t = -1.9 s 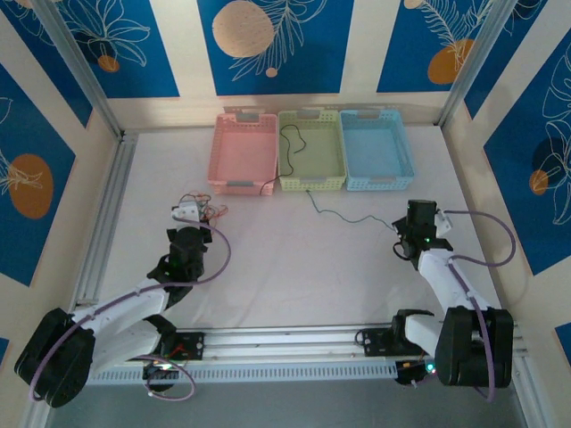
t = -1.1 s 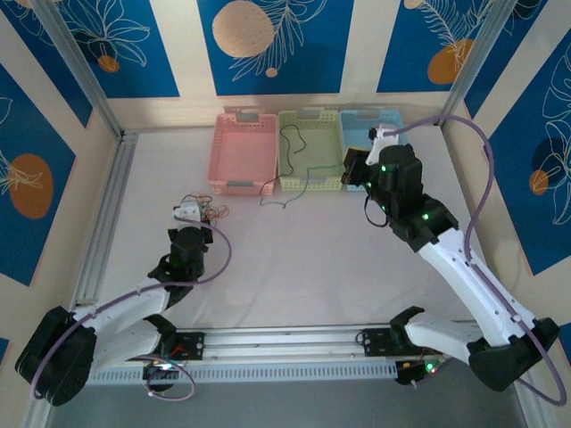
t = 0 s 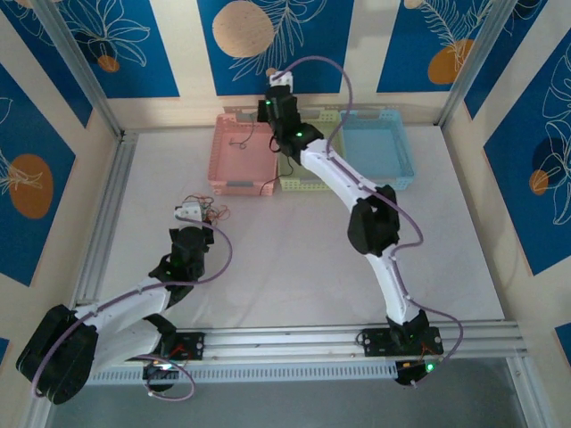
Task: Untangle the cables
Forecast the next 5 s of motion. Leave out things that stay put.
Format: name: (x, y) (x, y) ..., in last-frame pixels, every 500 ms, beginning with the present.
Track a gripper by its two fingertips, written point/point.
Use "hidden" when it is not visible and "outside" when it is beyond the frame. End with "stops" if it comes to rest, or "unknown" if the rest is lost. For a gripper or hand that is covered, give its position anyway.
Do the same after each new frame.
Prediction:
green cable: (245, 136) (221, 150) stops
pink basket: (244, 152) (233, 151) stops
black cable: (287, 155) (287, 155) (289, 158) (289, 158) (289, 158) (290, 158) (290, 159) (291, 159) (294, 160) (297, 161) (299, 161)
orange cable: (210, 209) (211, 210) (211, 210) (211, 210) (248, 217) (257, 221) (260, 223) (262, 222) (272, 216) (281, 209) (285, 209)
knotted green cable: (202, 211) (203, 211) (203, 211) (203, 211) (242, 218) (252, 224) (256, 226) (255, 226) (254, 222) (250, 218) (246, 217)
short black cable: (201, 207) (202, 207) (202, 207) (203, 208) (241, 214) (252, 217) (255, 218) (254, 218) (251, 212) (253, 208) (258, 209)
looped black cable: (204, 210) (205, 210) (205, 210) (206, 211) (245, 219) (256, 223) (259, 225) (259, 225) (264, 217) (270, 209) (274, 208)
robot's left gripper: (192, 210)/(192, 210) (192, 210)/(193, 210) (193, 210)/(193, 210) (194, 211)/(194, 211) (231, 213)/(231, 213) (247, 217)/(247, 217) (246, 217)/(246, 218) (244, 217)/(244, 217) (235, 213)/(235, 213) (222, 209)/(223, 209) (221, 209)/(221, 209)
robot's right gripper: (271, 95)/(272, 95) (255, 145)/(255, 145) (252, 151)/(256, 151) (249, 153)/(260, 150) (282, 153)/(300, 149) (270, 204)/(278, 198) (266, 209)/(273, 204) (265, 215)/(270, 212) (291, 196)/(291, 195) (316, 185)/(316, 185) (309, 188)/(311, 188)

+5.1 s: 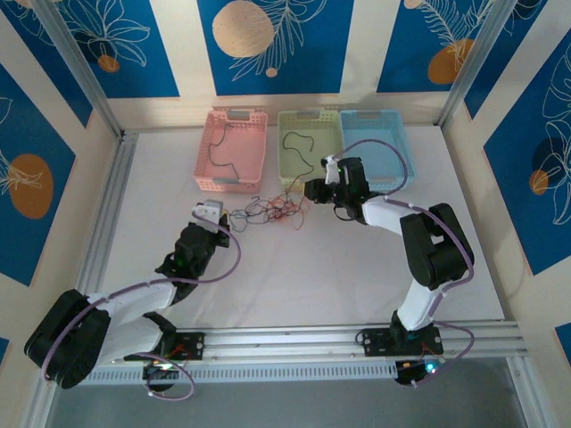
orange cable: (285, 209) (282, 212) (281, 212) (282, 212) (307, 208) (331, 216) (335, 223) (345, 221) (340, 217) (336, 217) (341, 231)
knotted green cable: (245, 217) (243, 217) (243, 217) (243, 217) (232, 215) (216, 216) (197, 224) (197, 226) (216, 228) (237, 237) (245, 243)
short black cable: (259, 209) (254, 209) (254, 209) (254, 209) (262, 209) (269, 213) (264, 226) (244, 226) (244, 225) (251, 224) (254, 223)
looped black cable: (275, 208) (271, 210) (271, 210) (271, 210) (291, 210) (305, 213) (310, 223) (315, 227) stops
robot's left gripper: (221, 209)/(221, 209) (221, 209)/(221, 209) (221, 209)/(222, 209) (221, 209)/(222, 209) (199, 209)/(199, 209) (173, 213)/(173, 213) (164, 218)/(164, 218) (159, 221)/(159, 221) (198, 213)/(199, 213) (249, 222)/(249, 222) (256, 224)/(256, 224)
robot's right gripper: (304, 187)/(310, 187) (296, 188)/(306, 188) (292, 193)/(305, 191) (299, 194)/(301, 193) (364, 187)/(365, 187) (409, 207)/(410, 207) (415, 212)/(415, 213) (426, 213)/(426, 214) (384, 188)/(384, 188) (314, 181)/(321, 181) (285, 201)/(294, 195)

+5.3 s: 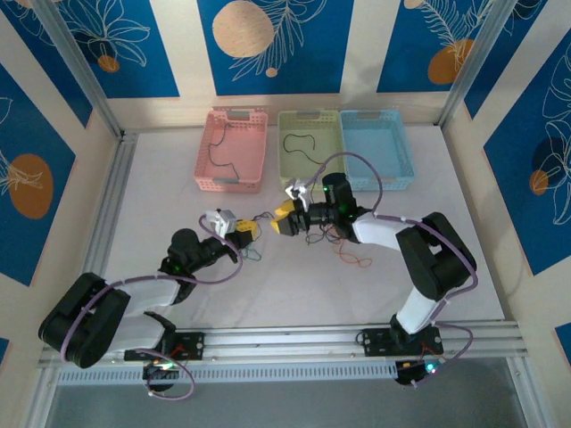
knotted green cable: (249, 246) (250, 242) (251, 238) (256, 234) (267, 231) (279, 227) (280, 228) (278, 228) (271, 227) (255, 223) (239, 219)
short black cable: (255, 222) (255, 222) (254, 221) (257, 223) (263, 227) (270, 231) (270, 232) (269, 233) (264, 231) (252, 228) (239, 225)
looped black cable: (320, 231) (320, 231) (320, 231) (320, 231) (320, 231) (319, 231) (319, 231) (319, 231) (317, 230) (312, 227) (306, 225)
robot's left gripper: (256, 224)/(256, 224) (256, 224)/(256, 224) (258, 224)/(258, 224) (229, 204)/(251, 217) (238, 208)/(259, 222) (267, 206)/(283, 217) (277, 211)/(291, 214) (280, 213)/(291, 214) (286, 214)/(287, 214) (234, 201)/(235, 201) (179, 204)/(179, 204)
robot's right gripper: (272, 222)/(276, 211) (262, 236)/(264, 224) (254, 234)/(255, 231) (282, 204)/(282, 204) (300, 190)/(300, 190) (302, 190)/(302, 190) (301, 190)/(302, 190) (299, 192)/(299, 192) (299, 191)/(300, 191) (336, 185)/(337, 185) (369, 192)/(369, 192)

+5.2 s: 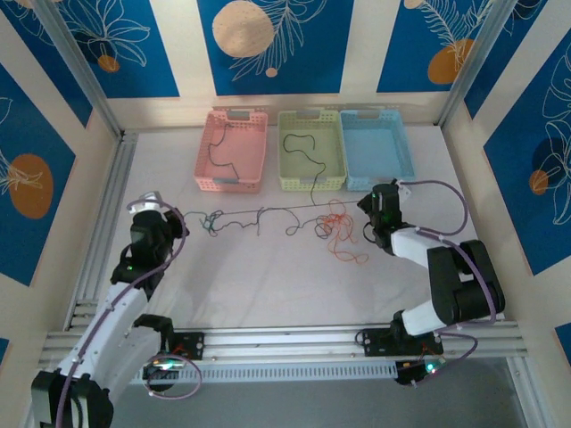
knotted green cable: (233, 218) (228, 225) (225, 229) (226, 231) (224, 231) (229, 223) (234, 215) (237, 210) (238, 210) (231, 231) (233, 238)
short black cable: (234, 224) (231, 228) (229, 230) (229, 231) (230, 230) (234, 223) (237, 216) (240, 212) (243, 212) (241, 221) (241, 225)
robot's left gripper: (173, 210)/(173, 210) (162, 222)/(162, 221) (172, 216)/(173, 216) (178, 214)/(178, 214) (179, 214)/(179, 214) (179, 214)/(179, 214) (180, 214)/(180, 214) (190, 214)/(190, 214) stops
robot's right gripper: (376, 196)/(377, 196) (404, 203)/(404, 203) (382, 187)/(390, 191) (319, 181)/(331, 180) (246, 226)/(252, 216) (240, 247)/(242, 240) (276, 207)/(276, 207) (326, 192)/(326, 192) (325, 190)/(325, 190) (271, 204)/(271, 203) (265, 219)/(269, 212)

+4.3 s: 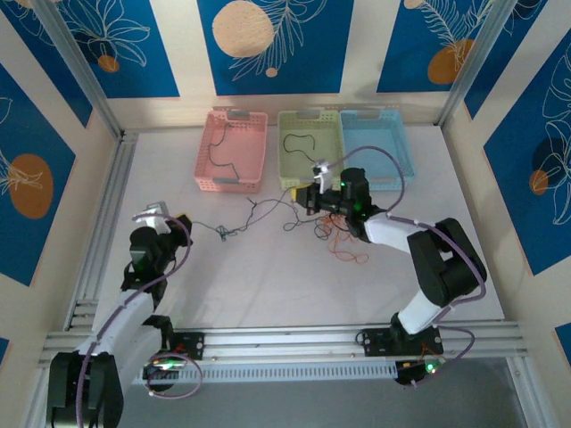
knotted green cable: (233, 226) (229, 237) (237, 240) (239, 240) (241, 241) (241, 243) (241, 240) (239, 218) (240, 209) (227, 232) (232, 236)
short black cable: (241, 219) (240, 224) (242, 226) (243, 230) (244, 234) (244, 237) (245, 233) (252, 205) (265, 198) (330, 170) (328, 169)
robot's left gripper: (185, 214)/(185, 214) (186, 213)/(186, 213) (192, 212)/(192, 212) (202, 209)/(203, 209) (209, 210)/(209, 210) (211, 212)/(211, 212) (213, 212)/(214, 212) (189, 213)/(190, 213) (178, 221)/(178, 221) (165, 220)/(165, 220) (174, 219)/(174, 219)
robot's right gripper: (292, 190)/(292, 190) (263, 220)/(264, 217) (264, 219)/(268, 211) (256, 236)/(258, 225) (253, 242)/(255, 229) (251, 255)/(251, 242) (250, 247)/(250, 246) (275, 200)/(276, 200) (297, 192)/(298, 192) (348, 175)/(348, 175) (342, 182)/(342, 181)

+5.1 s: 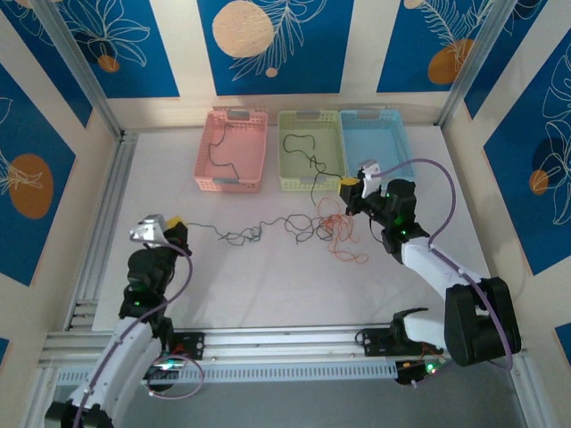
knotted green cable: (235, 235) (246, 236) (246, 236) (246, 236) (248, 237) stops
short black cable: (325, 170) (308, 119) (304, 133) (301, 147) stops
robot's left gripper: (179, 218)/(179, 218) (190, 215)/(191, 215) (190, 214)/(190, 214) (191, 215)/(191, 215) (195, 214)/(196, 214) stops
robot's right gripper: (340, 181)/(340, 181) (322, 133)/(322, 133) (313, 132)/(314, 132) (311, 138)/(319, 138) (286, 158)/(293, 153) (252, 234)/(254, 225) (252, 237)/(253, 228) (241, 239)/(241, 231) (243, 240)/(243, 238) (244, 236)/(244, 236) (245, 233)/(244, 232)

